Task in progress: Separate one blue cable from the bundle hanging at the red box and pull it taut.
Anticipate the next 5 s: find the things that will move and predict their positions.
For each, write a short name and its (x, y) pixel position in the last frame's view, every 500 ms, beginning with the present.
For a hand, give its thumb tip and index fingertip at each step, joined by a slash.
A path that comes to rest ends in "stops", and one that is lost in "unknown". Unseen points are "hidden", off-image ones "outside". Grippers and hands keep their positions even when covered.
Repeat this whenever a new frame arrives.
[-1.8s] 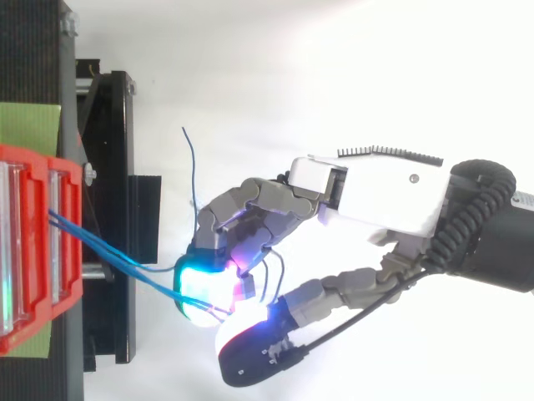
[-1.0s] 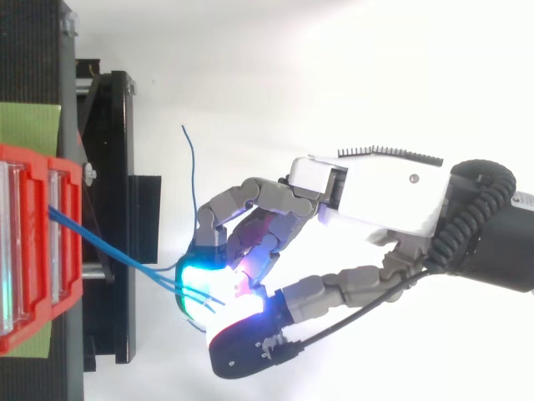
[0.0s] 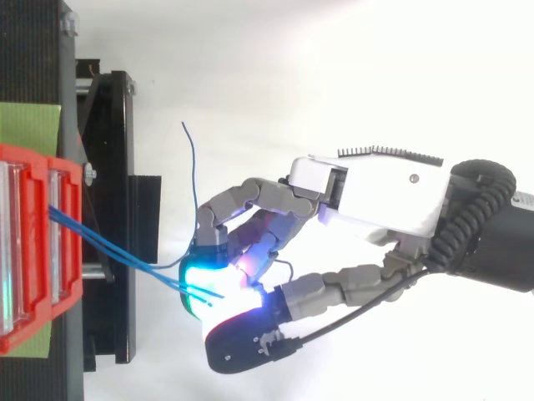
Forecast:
blue cable: (169, 279) (170, 278) (170, 277) (169, 271) (175, 276) (177, 274) (178, 265) (178, 256) (190, 241) (182, 230) (185, 224)
blue cable: (155, 275) (157, 289) (155, 285) (155, 281) (158, 286) (162, 281) (166, 266) (169, 250) (152, 241) (157, 234) (152, 234)
blue cable: (160, 235) (160, 239) (160, 236) (159, 236) (160, 238) (160, 236) (159, 232) (159, 228) (157, 219) stops
robot hand with glowing fingertip sensors: (209, 347)/(206, 319) (214, 355)/(208, 323) (209, 344)/(205, 320) (205, 337)/(206, 313) (217, 356)/(211, 319) (226, 355)/(217, 318) (229, 339)/(222, 309) (232, 323)/(228, 299) (233, 292)/(231, 276) (226, 257)/(228, 266) (234, 261)/(230, 255)

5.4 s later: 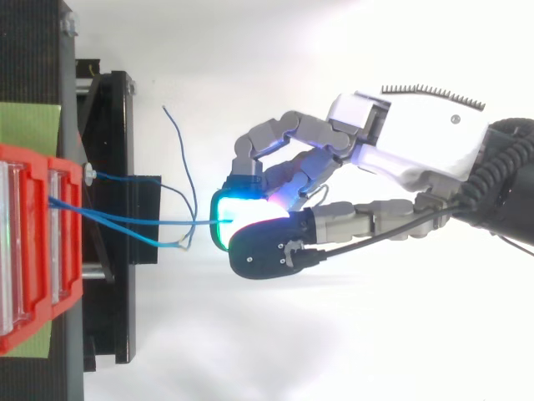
blue cable: (189, 223) (180, 222) (188, 233) (187, 237) (186, 237) (186, 246) (182, 242) (182, 243) (183, 244) (178, 246) (173, 249)
blue cable: (154, 226) (150, 233) (149, 233) (149, 235) (148, 235) (148, 238) (149, 238) (149, 237) (149, 238) (149, 243) (148, 247)
robot hand with glowing fingertip sensors: (230, 254)/(232, 251) (228, 222)/(230, 252) (225, 240)/(231, 254) (226, 246)/(230, 258) (227, 246)/(231, 259) (228, 256)/(232, 262) (230, 257)/(233, 263) (231, 263)/(233, 265) (231, 272)/(232, 266) (223, 279)/(226, 271) (216, 287)/(220, 276)

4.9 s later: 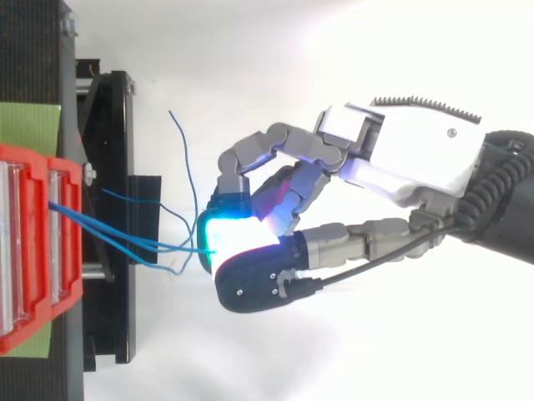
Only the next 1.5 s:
robot hand with glowing fingertip sensors: (217, 284)/(221, 274) (214, 297)/(218, 283) stops

